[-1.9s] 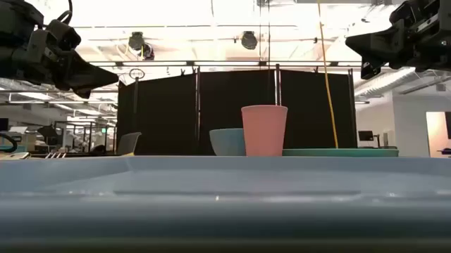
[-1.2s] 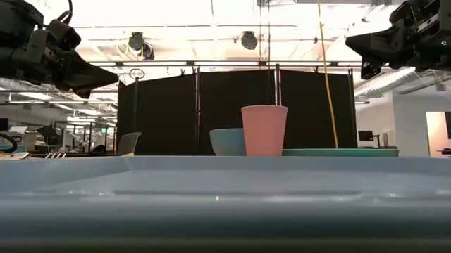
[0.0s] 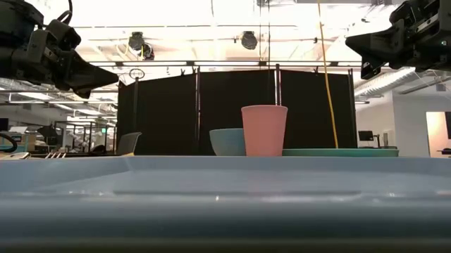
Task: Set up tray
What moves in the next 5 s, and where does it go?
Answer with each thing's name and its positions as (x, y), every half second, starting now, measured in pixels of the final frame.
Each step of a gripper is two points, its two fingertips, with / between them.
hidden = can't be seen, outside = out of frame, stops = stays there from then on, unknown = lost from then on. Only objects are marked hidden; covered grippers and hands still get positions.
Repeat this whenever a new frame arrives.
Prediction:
green plate: (340, 155) (340, 155) (340, 155) (340, 155) (340, 155) (340, 155) (340, 155) (340, 155) (340, 155) (339, 153) (336, 146)
robot's right gripper: (350, 62)/(350, 62) (350, 62)/(350, 62) (350, 62)/(350, 62) (350, 61)/(350, 61) (339, 67)/(339, 67) (334, 91)/(334, 91) (341, 140)/(344, 140) (337, 148)/(349, 148) (342, 160)/(352, 160) (347, 164)/(354, 162) (364, 174)/(367, 173)

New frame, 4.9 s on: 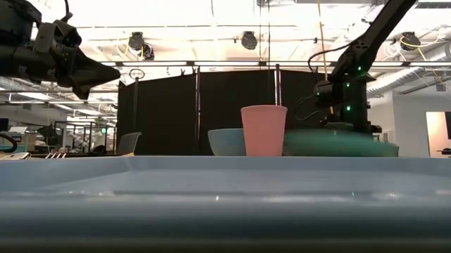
green plate: (338, 146) (330, 144) (317, 130) (307, 52) (345, 19) (374, 48) (385, 95) (396, 141) (399, 159) stops
robot's right gripper: (362, 172)/(367, 171) (357, 163)/(357, 163) (348, 124)/(348, 124) (323, 72)/(323, 72) (342, 54)/(342, 54) (358, 100)/(358, 100) (358, 148)/(358, 148) (360, 158)/(360, 158) (363, 156)/(356, 157) (310, 42)/(307, 46) (321, 55)/(321, 55)

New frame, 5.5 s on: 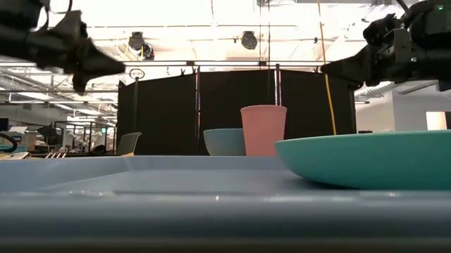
blue bowl: (231, 143) (231, 143) (231, 143) (231, 143) (231, 141) (230, 139) (229, 122) (233, 71) (276, 18) (348, 53) (332, 34)
robot's left gripper: (127, 70)/(128, 68) (194, 81)/(194, 81) (241, 104)/(244, 103) (245, 125)/(245, 125) (236, 147)/(236, 149) (235, 156)/(235, 158) (233, 138)/(234, 138) (233, 76)/(233, 75) (285, 31)/(285, 31) (340, 74)/(340, 74) (322, 69)/(322, 69)
robot's right gripper: (324, 77)/(324, 77) (323, 74)/(323, 74) (323, 75)/(323, 75) (324, 78)/(324, 78) (324, 80)/(324, 80) (324, 81)/(324, 81) (324, 81)/(324, 81) (324, 80)/(324, 80) (322, 86)/(322, 86) (321, 88)/(321, 88) (321, 84)/(321, 84)

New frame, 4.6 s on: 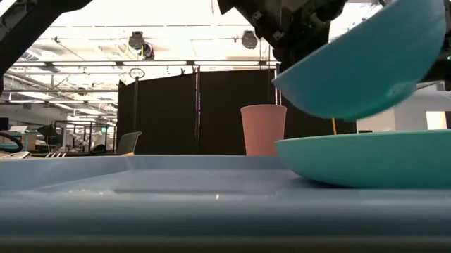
blue bowl: (362, 62) (325, 27) (283, 37) (283, 54) (286, 59) (286, 61) (283, 61) (280, 55) (280, 47) (279, 51) (276, 63)
robot's left gripper: (343, 81)/(344, 81) (313, 47)/(314, 47) (264, 23)/(264, 23) (267, 49)/(268, 49) (270, 52)/(271, 52) (269, 55)/(270, 55) (265, 49)/(271, 53) (256, 18)/(269, 33) (247, 20)/(264, 33) (258, 42)/(275, 49) (275, 64)/(281, 70)
robot's right gripper: (322, 91)/(322, 91) (321, 78)/(321, 78) (332, 64)/(332, 64) (323, 61)/(333, 66) (300, 67)/(313, 70) (299, 71)/(305, 71) (302, 73)/(302, 73) (293, 62)/(293, 62) (298, 53)/(298, 53) (296, 59)/(296, 59) (284, 78)/(284, 78)

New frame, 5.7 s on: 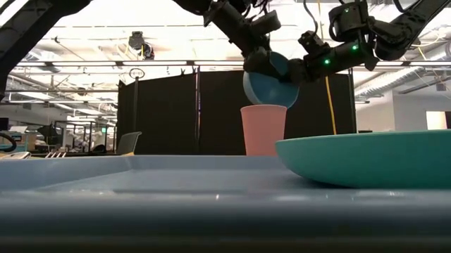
blue bowl: (271, 81) (275, 86) (282, 69) (302, 55) (342, 47) (388, 44) (421, 59) (426, 88) (430, 106) stops
robot's left gripper: (280, 65)/(279, 76) (289, 33)/(289, 51) (225, 4)/(225, 2) (173, 18)/(173, 18) (155, 69)/(154, 69) (155, 70)/(154, 69) (158, 63)/(156, 62) stops
robot's right gripper: (285, 86)/(285, 86) (287, 90)/(287, 90) (294, 74)/(294, 74) (300, 56)/(300, 56) (334, 59)/(334, 59) (351, 70)/(351, 70) (374, 114)/(374, 114) (381, 135)/(381, 135) (392, 156)/(392, 156) (388, 153)/(381, 154) (380, 84)/(368, 96)

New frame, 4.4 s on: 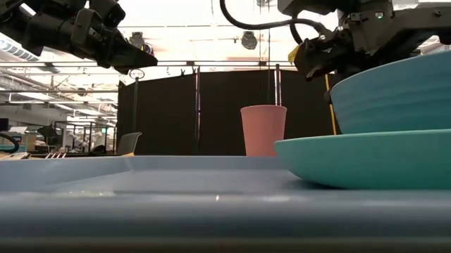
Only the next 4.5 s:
robot's left gripper: (158, 60)/(157, 59) (158, 60)/(157, 59) (158, 61)/(157, 59) (158, 61)/(157, 60) (162, 75)/(162, 74) (221, 56)/(220, 54) (264, 91)/(262, 90) (259, 107)/(261, 104) (259, 113)/(261, 111) (260, 132)/(261, 132)
robot's right gripper: (389, 157)/(384, 158) (382, 105)/(370, 114) outside (347, 12)/(347, 12) (346, 34)/(346, 34) (343, 48)/(343, 48) (343, 50)/(343, 50) stops

